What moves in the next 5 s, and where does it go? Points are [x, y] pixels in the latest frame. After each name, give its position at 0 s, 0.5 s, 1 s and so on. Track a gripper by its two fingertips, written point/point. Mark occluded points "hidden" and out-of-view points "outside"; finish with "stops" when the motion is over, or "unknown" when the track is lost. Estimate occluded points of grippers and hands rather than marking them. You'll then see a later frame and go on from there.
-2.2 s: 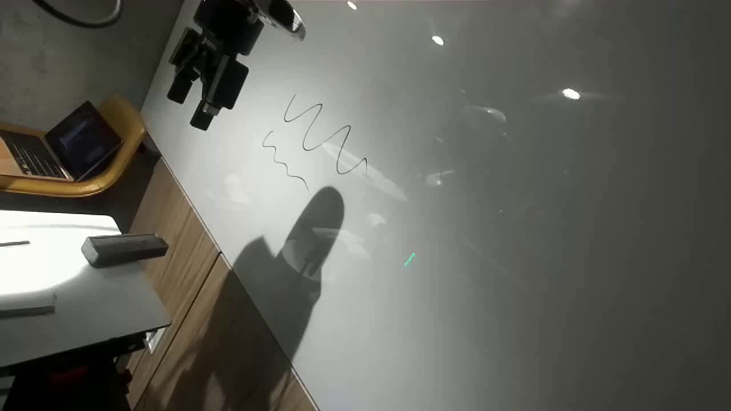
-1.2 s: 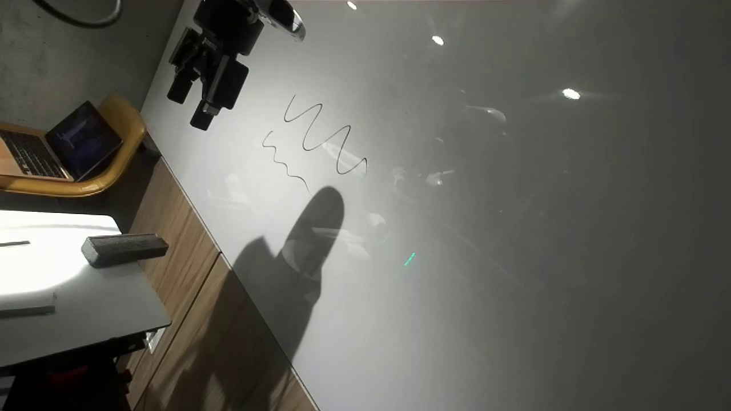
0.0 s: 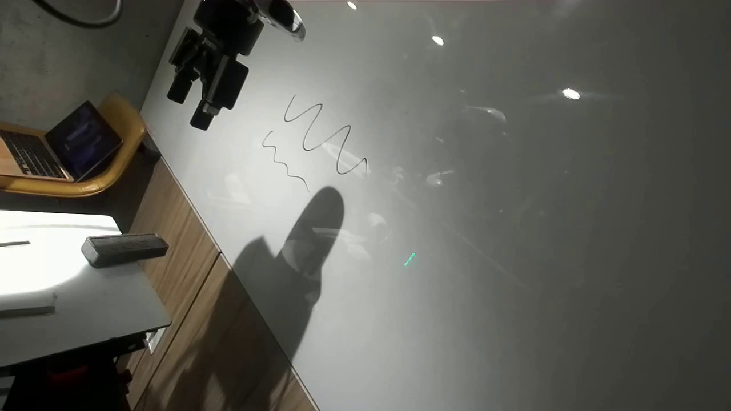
gripper: [197, 127]/[175, 103] [197, 127]/[175, 103] [197, 127]/[175, 103] [197, 127]/[175, 103] [197, 127]/[175, 103] [197, 127]/[175, 103] [197, 127]/[175, 103] [197, 127]/[175, 103] [197, 127]/[175, 103] [197, 127]/[175, 103] [225, 136]/[200, 113]

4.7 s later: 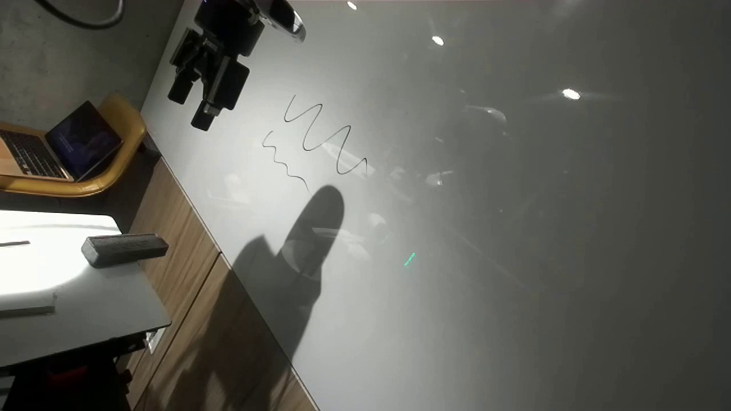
gripper: [198, 128]/[176, 103] [236, 142]/[210, 119] [195, 154]/[174, 130] [162, 162]/[146, 141] [141, 170]/[122, 149] [147, 178]/[125, 157] [142, 205]/[119, 183] [134, 226]/[108, 201] [143, 246]/[114, 220] [140, 252]/[111, 226] [134, 257]/[106, 231]

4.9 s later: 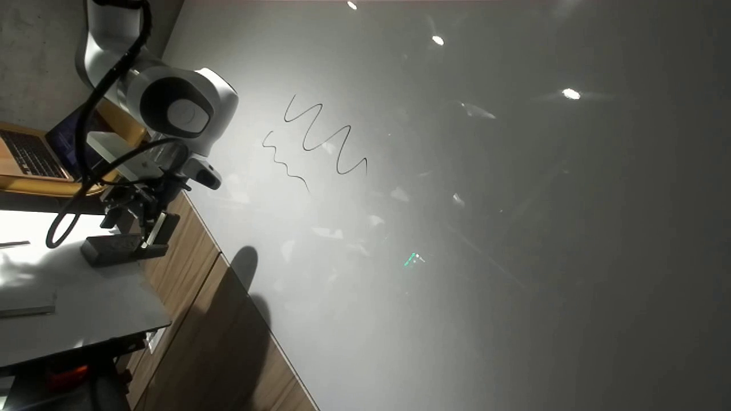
dark whiteboard eraser: [124, 250] [128, 247] [159, 227] [226, 177] [262, 128] [269, 97] [291, 94] [287, 90] [288, 104] [312, 130] [365, 152]
gripper: [134, 257]/[106, 231] [128, 255]/[111, 240] [150, 240]/[134, 226] [242, 174]/[226, 167] [265, 133]/[250, 130] [273, 95]/[259, 96] [296, 101]/[283, 101] [289, 95]/[276, 92] [288, 109]/[275, 106] [310, 141]/[298, 137] [372, 162]/[358, 159]

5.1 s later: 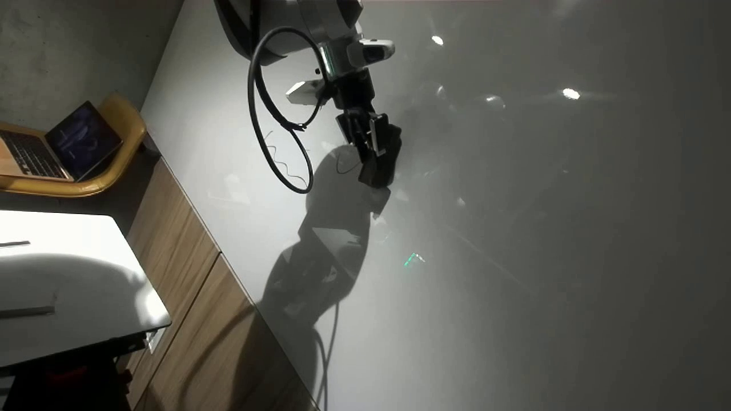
dark whiteboard eraser: [380, 156] [364, 156] [362, 156] [360, 154] [343, 139] [320, 114] [303, 99] [302, 115] [308, 142] [336, 164] [383, 168]
gripper: [381, 166]/[367, 162] [364, 167]/[351, 161] [364, 167]/[350, 162] [364, 165]/[349, 161] [346, 152]/[331, 149] [315, 124]/[301, 121] [307, 107]/[292, 104] [306, 116]/[292, 111] [305, 159]/[291, 153] [337, 183]/[322, 178] [420, 190]/[400, 185]

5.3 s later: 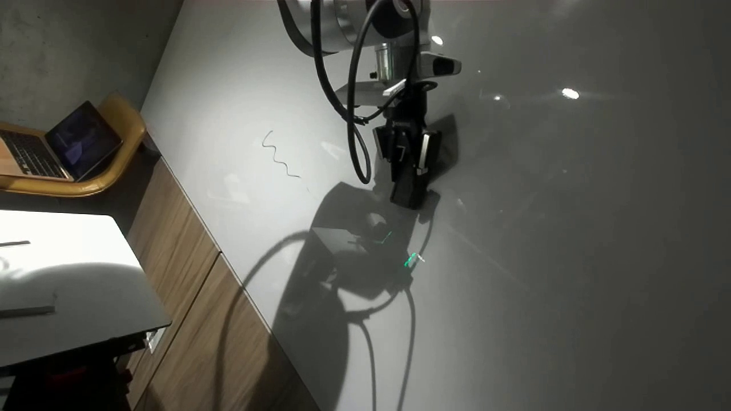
dark whiteboard eraser: [415, 170] [375, 150] [335, 130] [300, 126] [275, 126] [269, 127] [268, 127] [272, 133] [287, 154] [307, 169] [327, 184]
gripper: [420, 187]/[400, 182] [370, 170]/[353, 166] [337, 145]/[321, 141] [299, 138]/[284, 135] [278, 139]/[264, 135] [272, 136]/[258, 132] [272, 139]/[259, 133] [273, 144]/[262, 138] [288, 166]/[276, 160] [330, 197]/[318, 192] [327, 197]/[314, 190]

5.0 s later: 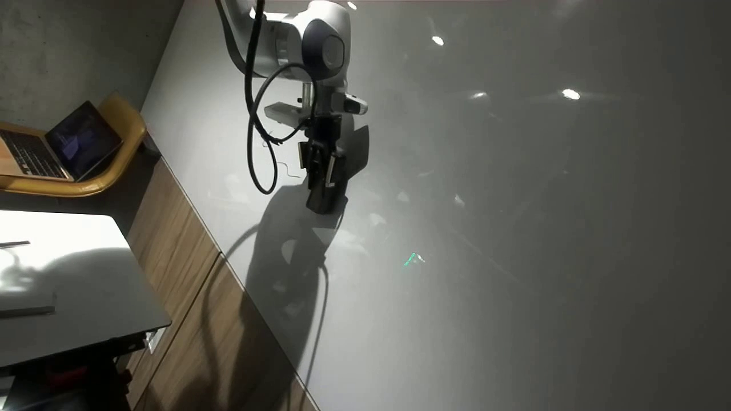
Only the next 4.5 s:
dark whiteboard eraser: [327, 184] [318, 201] [327, 198] [313, 174] [301, 157] [288, 141] [274, 126] [264, 119] [267, 114] [279, 106]
gripper: [327, 197]/[314, 190] [319, 216]/[307, 208] [330, 215]/[317, 207] [311, 182]/[299, 177] [300, 162]/[288, 157] [293, 152]/[281, 147] [276, 137]/[264, 133] [264, 130]/[253, 126] [269, 126]/[257, 123] [287, 114]/[275, 113]

